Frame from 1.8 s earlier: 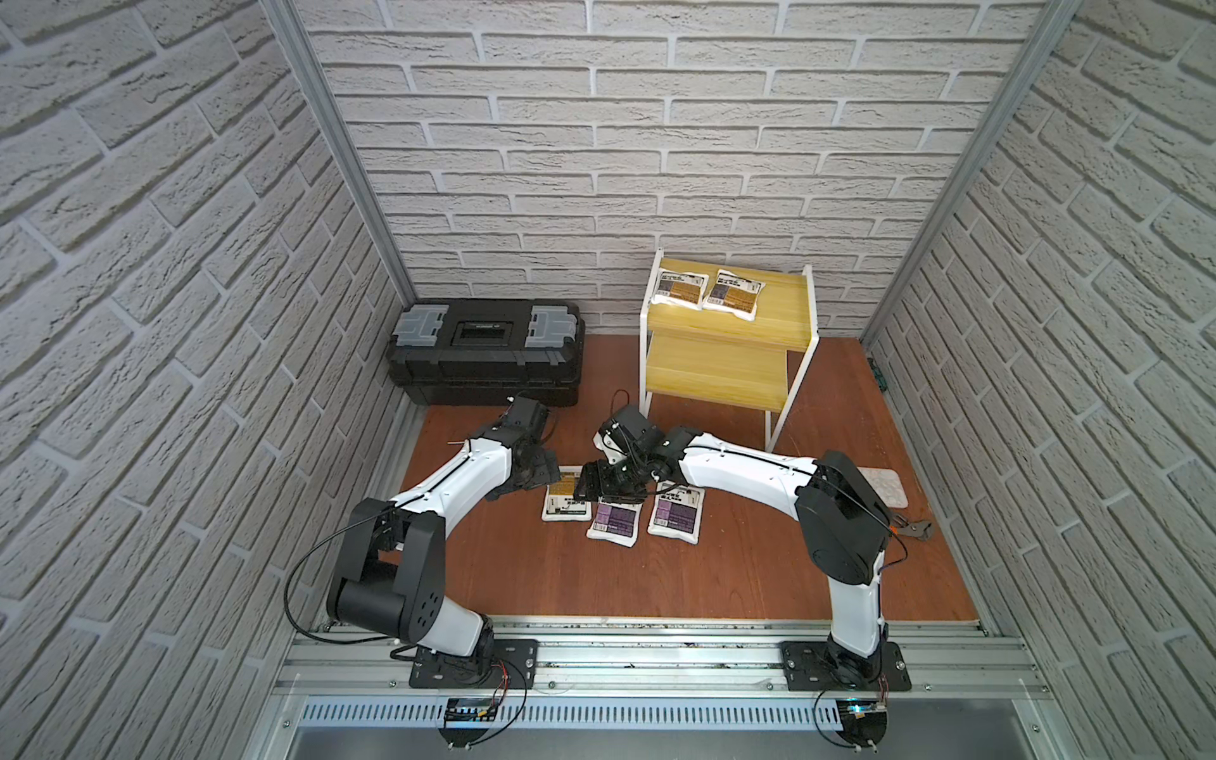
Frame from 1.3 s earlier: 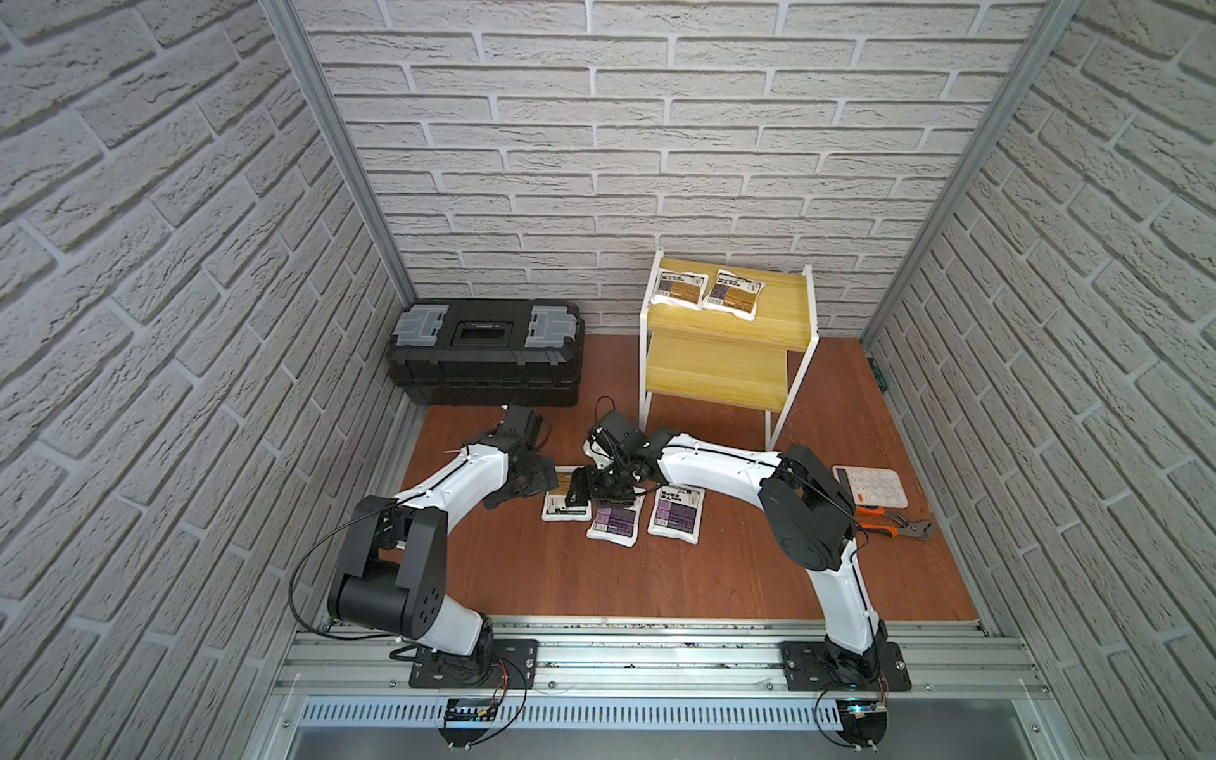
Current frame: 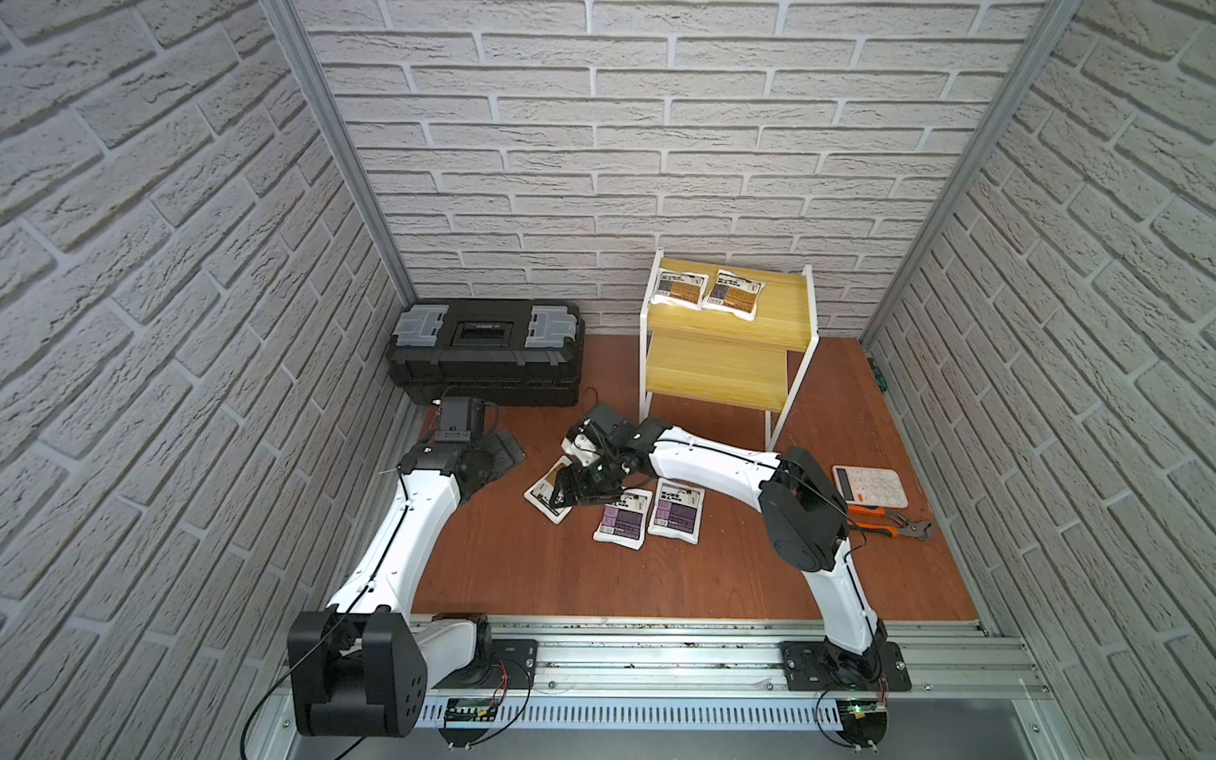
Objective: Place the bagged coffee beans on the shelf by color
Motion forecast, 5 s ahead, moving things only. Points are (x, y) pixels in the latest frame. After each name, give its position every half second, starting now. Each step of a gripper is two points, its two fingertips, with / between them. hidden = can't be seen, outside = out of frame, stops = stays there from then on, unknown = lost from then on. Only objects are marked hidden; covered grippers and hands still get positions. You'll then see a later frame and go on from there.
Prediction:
robot's left gripper: (473, 482)/(514, 452) (489, 525)/(529, 494) (489, 534)/(528, 505) (489, 514)/(528, 487) (489, 468)/(527, 443) (479, 483)/(517, 452) (488, 533)/(526, 499) (482, 540)/(520, 506) (474, 531)/(511, 497) (490, 510)/(526, 480) (492, 510)/(530, 482)
robot's right gripper: (552, 504)/(581, 502) (568, 459)/(597, 460) (568, 465)/(597, 468) (554, 489)/(582, 491) (551, 534)/(582, 532) (567, 501)/(599, 498) (561, 462)/(590, 462) (556, 479)/(582, 480) (551, 517)/(577, 518) (558, 497)/(584, 501) (556, 496)/(582, 502)

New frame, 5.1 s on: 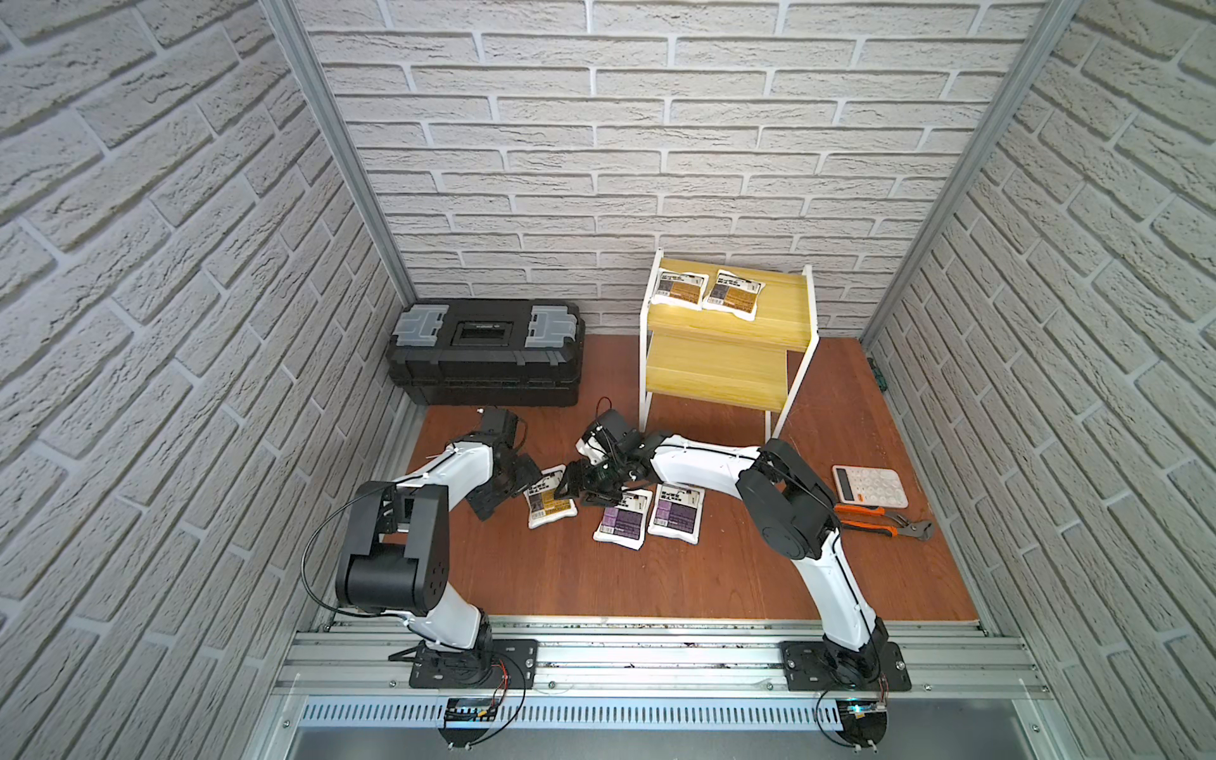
yellow coffee bag: (549, 496) (547, 496) (547, 494) (550, 472) (599, 435) (666, 386) (731, 333) (784, 291) (791, 293) stops
robot's left gripper: (492, 510)/(530, 483) (492, 510)/(530, 483) (491, 498)/(530, 471) (489, 448)/(531, 421) (527, 397)/(576, 382) (568, 344)/(619, 339) (598, 312)/(650, 314) (607, 314)/(658, 319) stops
robot's right gripper: (554, 497)/(579, 503) (554, 503)/(564, 507) (560, 505)/(561, 506) (564, 479)/(565, 480) (611, 452)/(612, 452) (687, 398)/(688, 398) (754, 333)/(755, 333) (796, 309)/(797, 311) (801, 301)/(803, 303) (803, 311)/(805, 312) (805, 304)/(817, 314)

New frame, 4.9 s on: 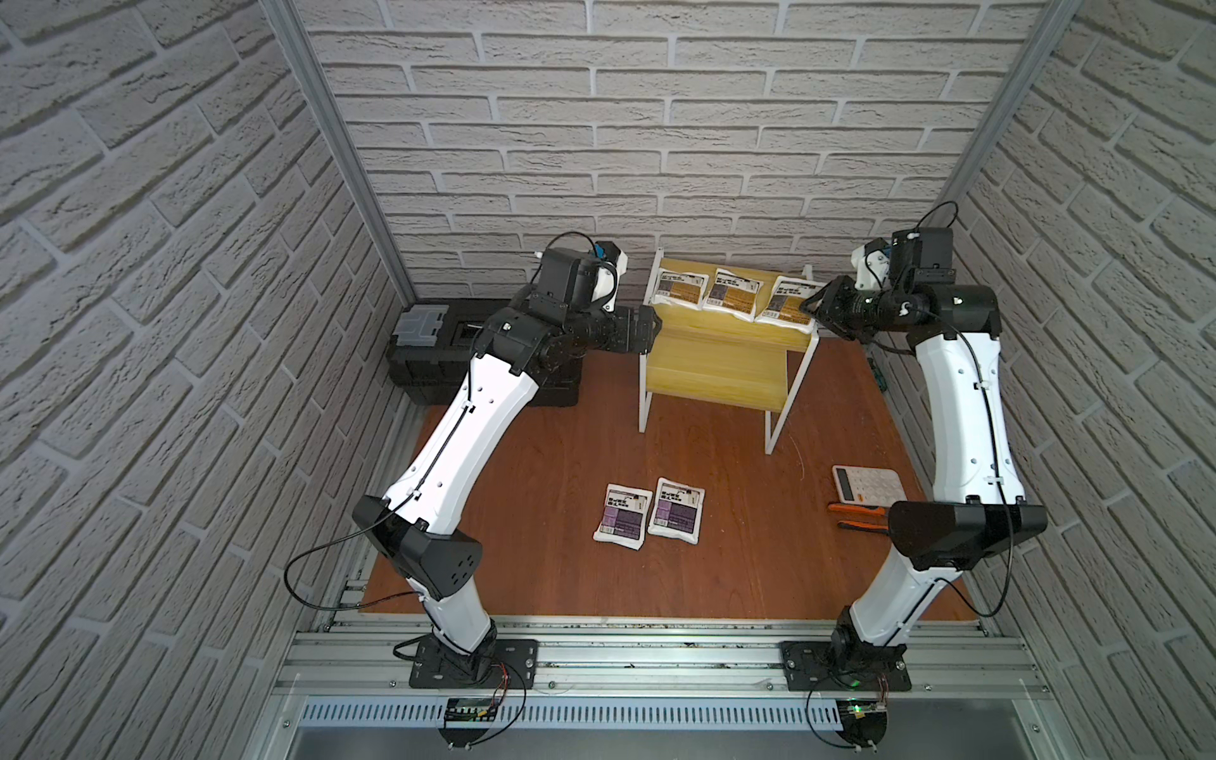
robot's left gripper: (613, 320)/(662, 325) (614, 320)/(663, 325) (617, 321)/(666, 326) (619, 322)/(668, 328) (620, 323)/(668, 329) (618, 324)/(667, 329) (577, 363)/(629, 367) (552, 430)/(603, 430) (571, 471)/(619, 474) (579, 486)/(626, 491) (578, 482)/(626, 485)
robot's right gripper: (804, 306)/(816, 315) (803, 295)/(813, 304) (805, 289)/(821, 302) (805, 275)/(820, 289) (782, 281)/(796, 295) (784, 278)/(798, 292) (778, 323)/(793, 335) (736, 463)/(754, 475) (710, 507)/(728, 518) (680, 543)/(700, 550) (660, 576)/(682, 578)

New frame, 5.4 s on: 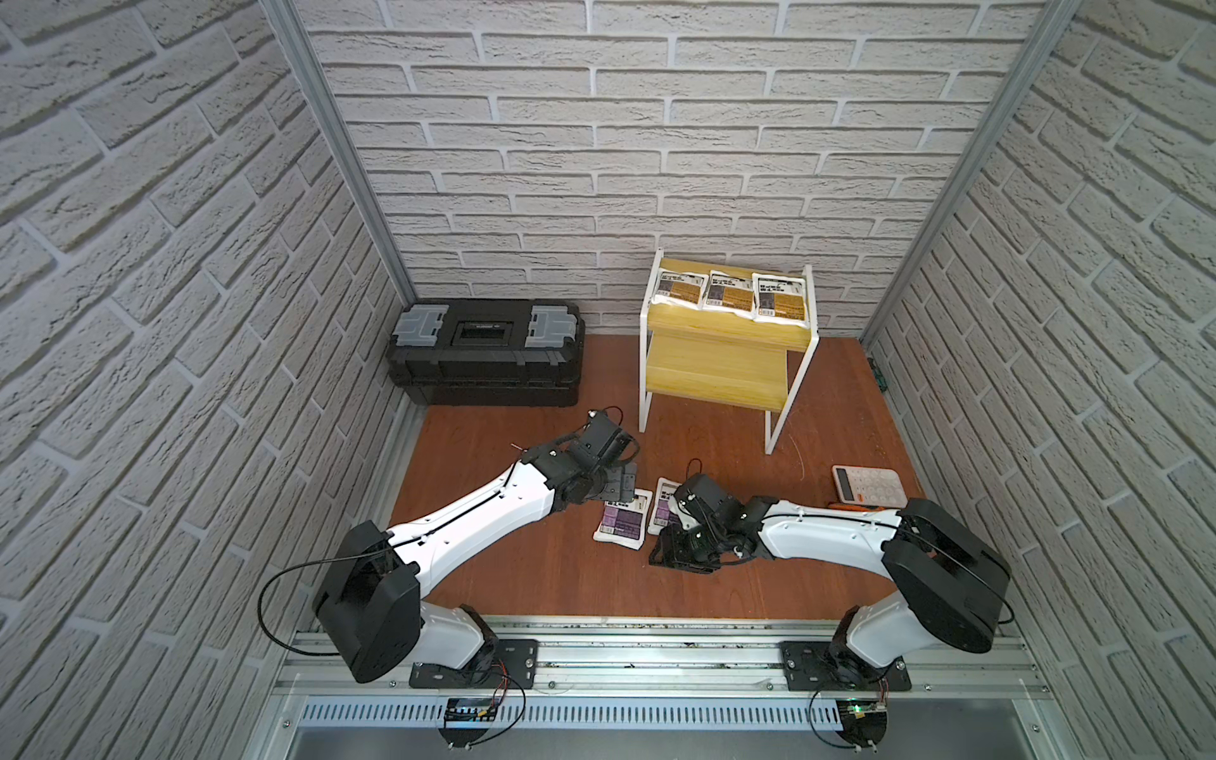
purple coffee bag: (676, 511) (675, 496) (676, 492) (676, 492) (676, 492) (676, 492) (678, 492) (688, 499) (692, 465) (695, 431) (693, 392)
robot's left gripper: (580, 478)/(628, 481) (581, 475)/(629, 479) (598, 464)/(644, 473) (605, 465)/(648, 477) (608, 463)/(649, 475) (608, 471)/(649, 483) (608, 474)/(649, 485) (608, 453)/(653, 462) (580, 436)/(630, 433) (554, 414)/(599, 396) (565, 404)/(606, 383)
robot's right gripper: (650, 561)/(672, 565) (666, 516)/(686, 525) (682, 501)/(700, 515) (693, 506)/(708, 524) (685, 496)/(697, 515) (680, 489)/(692, 508) (685, 502)/(687, 504) (704, 509)/(705, 511) (721, 490)/(722, 492) (704, 445)/(704, 446) (692, 407)/(693, 408)

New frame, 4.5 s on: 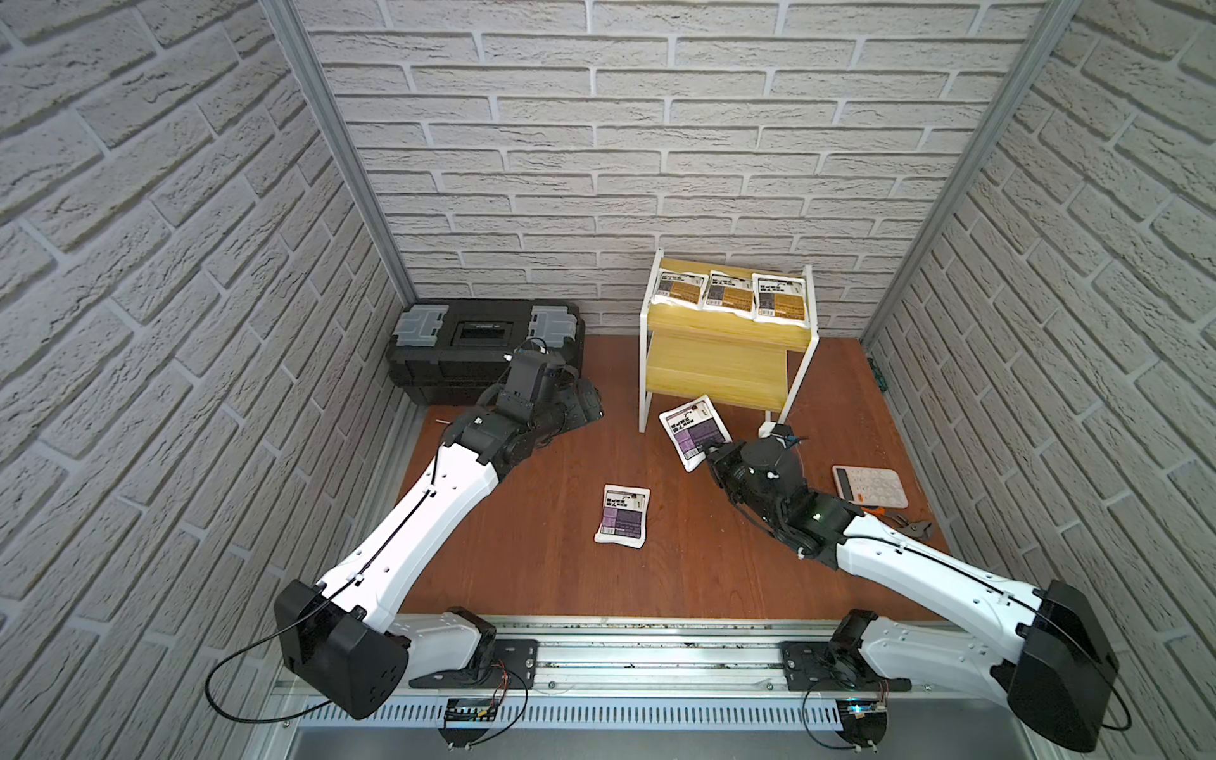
purple coffee bag: (695, 431) (693, 392) (687, 363) (680, 356) stops
purple coffee bag: (623, 517) (623, 517) (623, 517) (623, 517) (623, 517) (623, 517) (623, 517) (623, 517) (623, 517) (625, 517) (657, 508)
robot's left gripper: (554, 414)/(599, 396) (565, 404)/(606, 383) (564, 401)/(604, 380) (558, 406)/(598, 385) (554, 406)/(594, 385) (553, 406)/(592, 385) (543, 421)/(584, 401) (546, 488)/(591, 474) (572, 519)/(616, 511) (605, 524)/(647, 519) (656, 505)/(697, 501)
robot's right gripper: (704, 445)/(704, 446) (692, 406)/(693, 408) (688, 372)/(688, 374) (679, 363)/(679, 365) (677, 354)/(676, 365) (671, 347)/(670, 368) (670, 378)/(674, 400) (685, 462)/(702, 479) (705, 498)/(735, 511) (717, 509)/(747, 523) (721, 506)/(749, 524)

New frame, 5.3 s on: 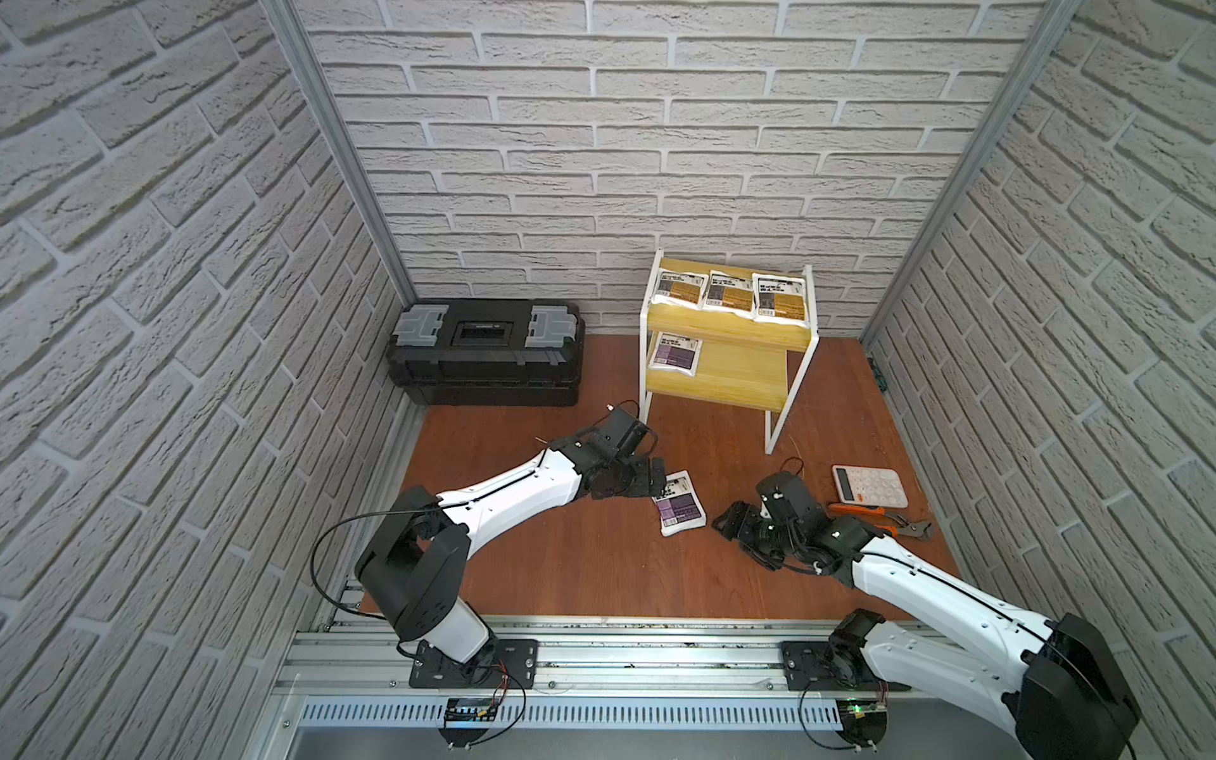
purple coffee bag: (676, 503) (676, 503) (676, 503) (676, 503) (676, 503) (678, 505) (687, 505) (700, 497) (706, 480) (700, 454) (695, 437)
robot's left gripper: (619, 486)/(664, 483) (594, 478)/(638, 479) (605, 470)/(647, 476) (605, 478)/(647, 488) (606, 477)/(648, 487) (606, 478)/(648, 488) (606, 471)/(649, 480) (596, 448)/(643, 448) (584, 435)/(628, 423) (592, 425)/(633, 408) (598, 412)/(638, 394)
robot's right gripper: (713, 525)/(739, 545) (704, 530)/(725, 556) (702, 523)/(720, 551) (687, 509)/(704, 536) (680, 502)/(694, 526) (682, 511)/(686, 517) (692, 515)/(695, 518) (708, 504)/(710, 508) (713, 493)/(715, 496) (712, 462)/(713, 465) (699, 440)/(700, 443)

